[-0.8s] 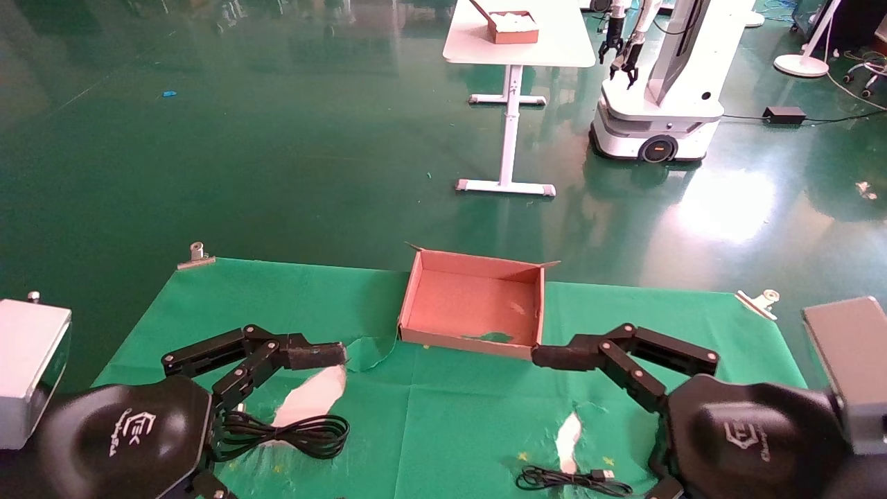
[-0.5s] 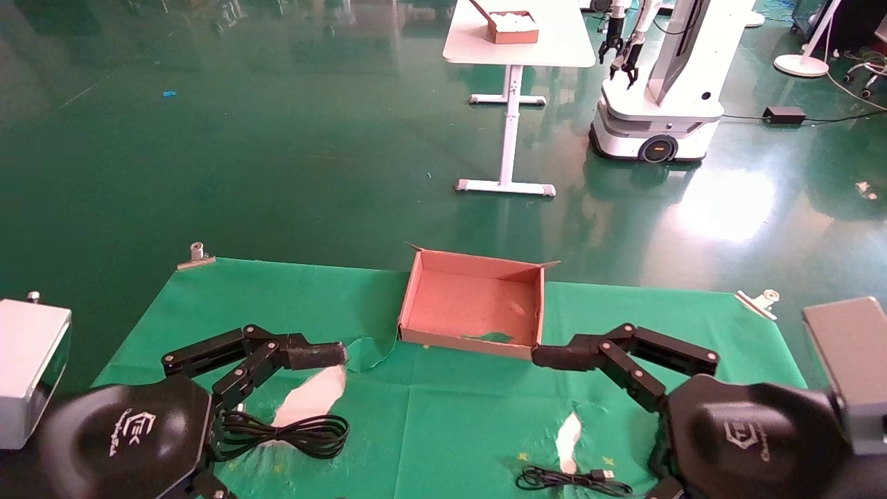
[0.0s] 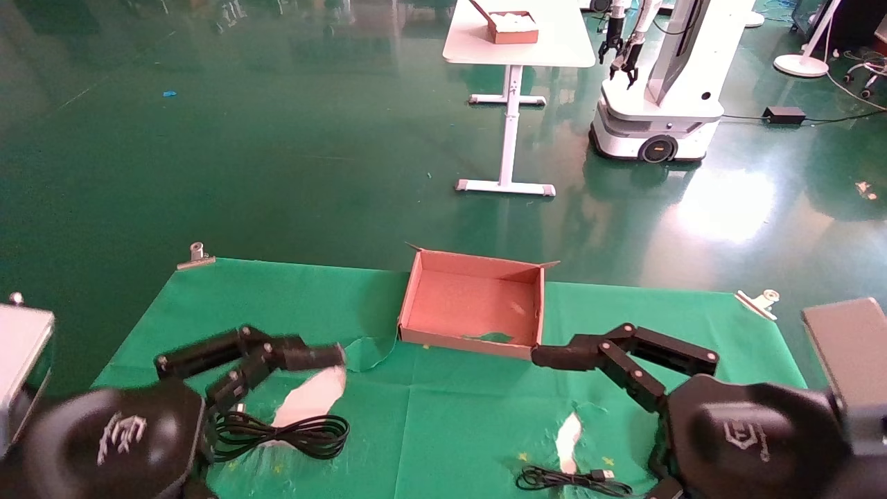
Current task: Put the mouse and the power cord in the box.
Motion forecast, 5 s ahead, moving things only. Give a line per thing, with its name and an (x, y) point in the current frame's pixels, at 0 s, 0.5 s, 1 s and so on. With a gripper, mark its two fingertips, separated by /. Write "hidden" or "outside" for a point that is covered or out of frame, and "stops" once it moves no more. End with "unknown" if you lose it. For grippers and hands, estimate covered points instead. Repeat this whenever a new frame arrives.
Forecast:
coiled black power cord: (276, 435) (276, 435) (276, 435) (276, 435) (276, 435) (276, 435) (276, 435) (277, 431) (275, 424) (274, 423) (367, 351)
robot's left gripper: outside/(340, 416) outside/(281, 457) (275, 494)/(275, 430) (283, 455)/(283, 399) (283, 447)/(282, 393) (283, 446)/(282, 393) (283, 445)/(283, 393) (285, 440)/(285, 399) (287, 430)/(287, 410) (286, 424)/(286, 416) (337, 371)/(336, 364)
robot's right gripper: (541, 497)/(548, 386) outside/(583, 423) outside/(587, 421) outside/(598, 437) outside/(602, 452) (575, 490)/(577, 431) (572, 482)/(575, 426) (571, 480)/(573, 432) (568, 468)/(569, 444) (567, 460)/(568, 452) (576, 390)/(577, 385)

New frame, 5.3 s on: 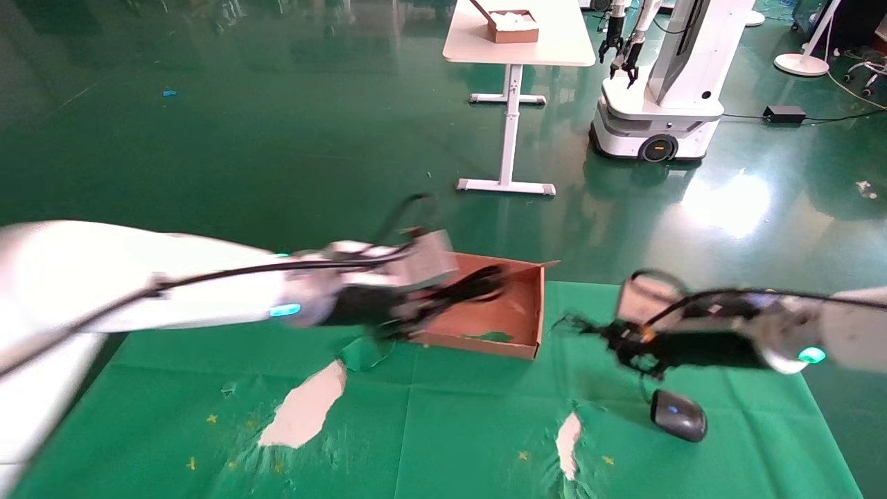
coiled black power cord: (437, 298) (468, 311) (475, 318) (480, 327) stops
black wired mouse: (678, 414) (673, 358) (672, 350) (607, 320) (508, 311) (458, 290) (477, 299) stops
robot's left gripper: (435, 317)/(433, 309) (473, 313)/(473, 305) (474, 314)/(474, 302) (404, 275)/(398, 249) (345, 279)/(326, 241) (344, 285)/(323, 242) (343, 286)/(322, 243) (343, 285)/(322, 242) (343, 285)/(322, 242) (349, 325)/(325, 285) (378, 388)/(350, 349)
robot's right gripper: (610, 330)/(611, 324) (684, 291)/(686, 285) (668, 262)/(670, 256) (622, 234)/(624, 228) (487, 218)/(489, 212) (479, 272)/(480, 267) (491, 282)/(492, 273) (482, 306)/(490, 281) (475, 332)/(496, 290) (483, 350)/(509, 295) (511, 405)/(531, 320)

